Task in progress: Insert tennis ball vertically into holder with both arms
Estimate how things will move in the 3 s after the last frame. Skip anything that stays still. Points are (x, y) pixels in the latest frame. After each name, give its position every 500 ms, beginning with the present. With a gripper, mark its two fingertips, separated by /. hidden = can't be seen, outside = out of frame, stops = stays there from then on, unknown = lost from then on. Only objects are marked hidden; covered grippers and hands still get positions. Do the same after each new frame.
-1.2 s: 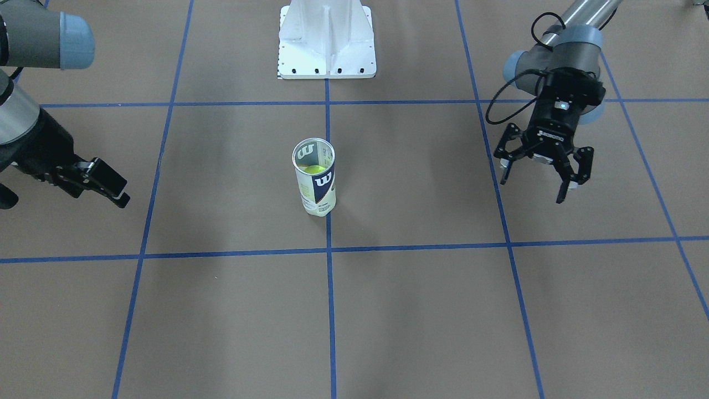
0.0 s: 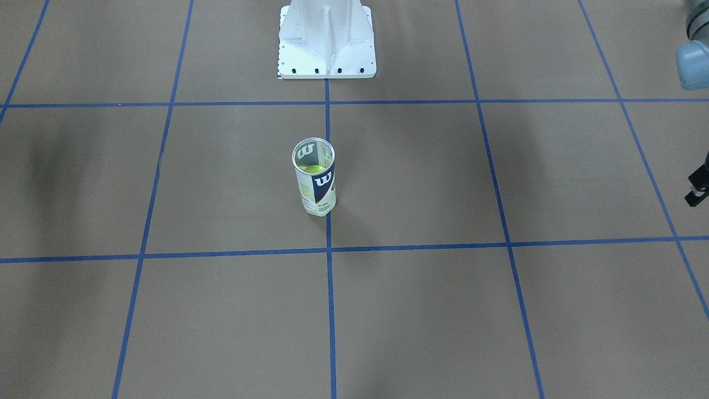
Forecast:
robot's left gripper: outside/(689, 203) outside/(703, 173) outside/(700, 163) outside/(706, 160) outside outside outside

